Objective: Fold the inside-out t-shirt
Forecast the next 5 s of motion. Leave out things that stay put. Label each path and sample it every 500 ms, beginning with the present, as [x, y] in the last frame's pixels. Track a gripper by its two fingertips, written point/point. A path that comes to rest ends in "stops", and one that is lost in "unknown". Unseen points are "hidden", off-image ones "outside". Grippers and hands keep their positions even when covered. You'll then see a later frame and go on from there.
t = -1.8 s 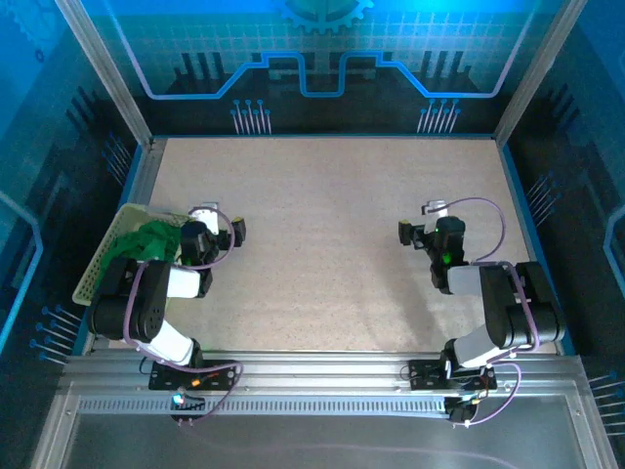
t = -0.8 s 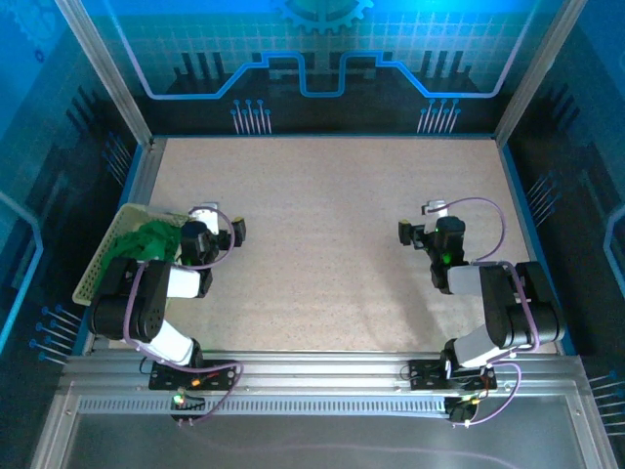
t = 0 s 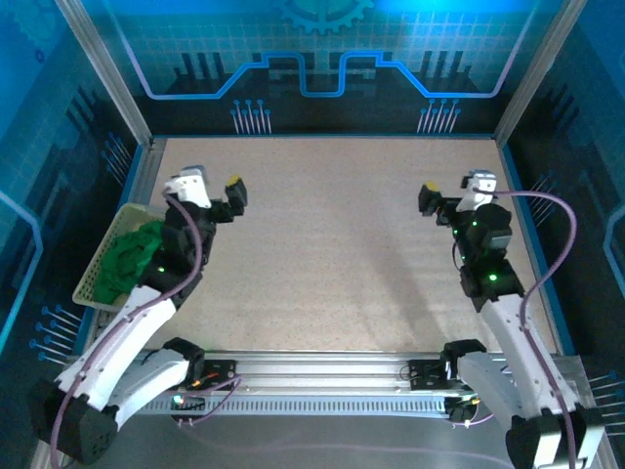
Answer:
green t-shirt: [140, 258] [140, 258] [140, 258] [142, 257] [144, 255] [132, 207] [245, 146] [295, 211] [335, 264] stops
robot's left gripper: [193, 183]/[233, 178] [137, 252]/[169, 225] [132, 280]/[151, 248] [143, 275]/[157, 246] [147, 253]/[147, 252] [110, 161]/[111, 159] [233, 107]/[234, 107] [334, 228]/[335, 228] [263, 268]/[291, 267] [252, 279]/[278, 272] [269, 277]/[280, 274]
robot's right gripper: [431, 183]/[471, 185] [432, 214]/[465, 225] [418, 228]/[448, 238] [415, 229]/[444, 239] [415, 231]/[444, 240] [414, 232]/[444, 242] [414, 232]/[443, 243] [410, 237]/[440, 248] [376, 242]/[408, 245] [360, 236]/[389, 234] [370, 243]/[374, 243]

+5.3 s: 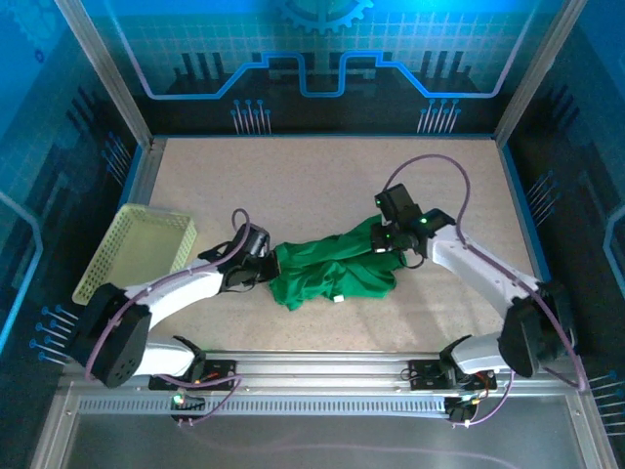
green t-shirt: [336, 264] [326, 213] [321, 252] [322, 266] [323, 267] [325, 268] [325, 268] [327, 268] [333, 249] [326, 252] [316, 261]
robot's left gripper: [274, 269]/[275, 268] [265, 188]/[266, 188] [291, 248]/[293, 248] [267, 277]/[291, 278] [268, 288]/[293, 286] [266, 283]/[284, 279] [278, 274]/[278, 274] [264, 271]/[264, 271] [246, 241]/[246, 241] [216, 227]/[216, 227] [213, 246]/[213, 246]
robot's right gripper: [381, 237]/[382, 237] [410, 180]/[411, 179] [408, 232]/[409, 232] [401, 264]/[426, 265] [407, 259]/[433, 263] [408, 256]/[435, 261] [413, 258]/[439, 265] [414, 262]/[422, 265] [448, 222]/[448, 223] [412, 234]/[413, 234] [375, 257]/[395, 256]

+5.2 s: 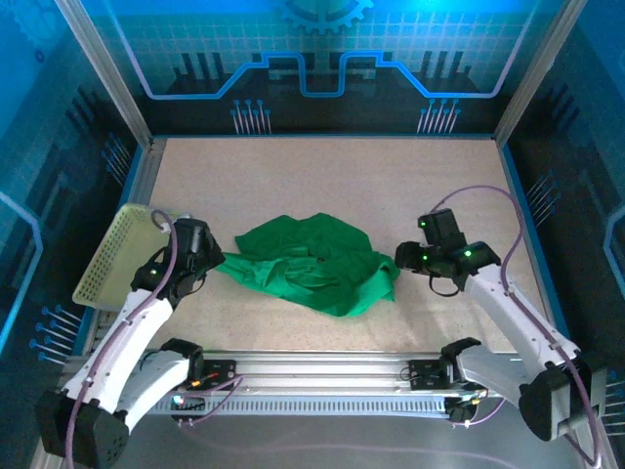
green t-shirt: [312, 265] [312, 264] [312, 264] [313, 263] [327, 231] [337, 213] [337, 227] [338, 241] stops
robot's left gripper: [209, 248]/[210, 248] [212, 248]/[212, 248] [211, 249]/[212, 249] [210, 248]/[211, 248] [191, 203]/[192, 203] [150, 159]/[150, 159] [207, 136]/[207, 136] [241, 180]/[241, 180] [235, 150]/[243, 144] [232, 178]/[252, 169] [283, 280]/[306, 288]
robot's right gripper: [400, 257]/[418, 260] [380, 270]/[400, 273] [382, 254]/[391, 255] [397, 252]/[398, 252] [466, 202]/[467, 202] [564, 169]/[565, 169] [478, 148]/[479, 149] [431, 163]/[431, 163] [421, 122]/[436, 126] [412, 166]/[438, 172] [389, 271]/[414, 274]

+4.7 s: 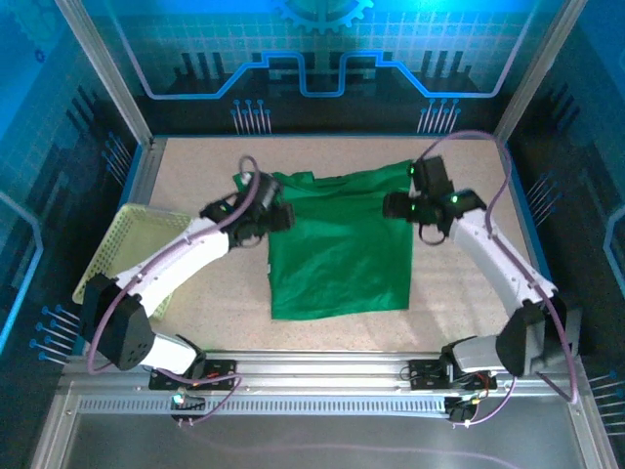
robot's left gripper: [263, 217]/[285, 214] [291, 294]/[316, 307] [321, 300]/[341, 319] [328, 301]/[340, 311] [330, 300]/[333, 302] [339, 283]/[341, 284] [337, 298]/[346, 304] [329, 298]/[335, 303] [324, 297]/[327, 300] [321, 300]/[331, 310] [319, 303]/[327, 310]
robot's right gripper: [391, 206]/[416, 209] [391, 286]/[416, 290] [400, 277]/[424, 285] [400, 280]/[424, 287] [401, 278]/[425, 286] [379, 285]/[401, 287] [388, 286]/[413, 289] stops

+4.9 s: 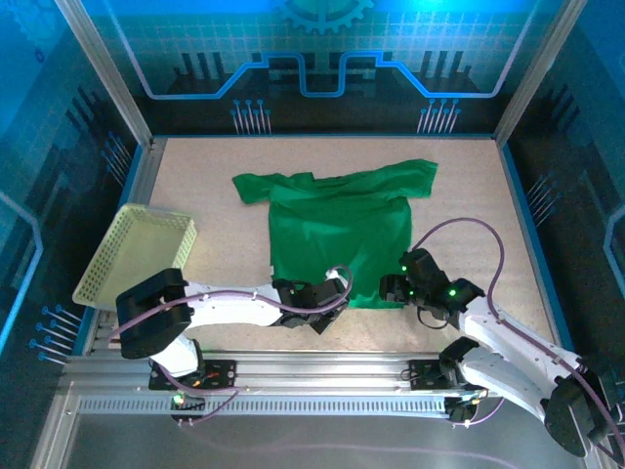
green t-shirt: [340, 236] [340, 236] [340, 234] [340, 229] [340, 227] stops
robot's left gripper: [319, 303]/[329, 313] [323, 298]/[324, 299] [325, 282]/[326, 282] [338, 262]/[338, 262] [336, 252]/[336, 252] [334, 251]/[334, 251] [330, 259]/[330, 259] [326, 258]/[326, 258] [337, 262]/[338, 262] [350, 232]/[350, 232] [349, 224]/[349, 224]
robot's right gripper: [386, 285]/[410, 287] [383, 283]/[408, 285] [351, 295]/[372, 288] [327, 299]/[345, 285] [314, 305]/[330, 288] [324, 286]/[341, 272] [331, 271]/[349, 258] [336, 268]/[353, 255] [337, 265]/[355, 254] [336, 255]/[358, 247] [333, 261]/[356, 253]

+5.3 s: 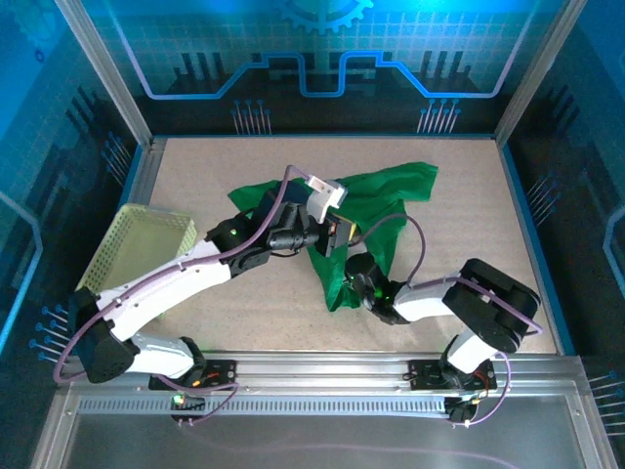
green t-shirt: [341, 223] [341, 222] [342, 221] [343, 219] [345, 218] [344, 215] [337, 212] [329, 210] [320, 222] stops
robot's left gripper: [353, 227]/[354, 227] [357, 230]/[357, 230] [368, 232]/[368, 232] [376, 230]/[377, 230] [359, 227]/[359, 227] [370, 228]/[370, 229] [393, 236]/[393, 236] [407, 239]/[407, 240] [367, 221]/[368, 221] [309, 194]/[309, 194] [292, 187]/[292, 187]
robot's right gripper: [329, 251]/[352, 245] [331, 237]/[352, 234] [328, 231]/[351, 232] [335, 223]/[358, 228] [343, 225]/[366, 229] [327, 201]/[351, 206] [319, 191]/[343, 200] [315, 192]/[344, 201] [328, 202]/[357, 209] [341, 203]/[367, 210] [359, 209]/[361, 210]

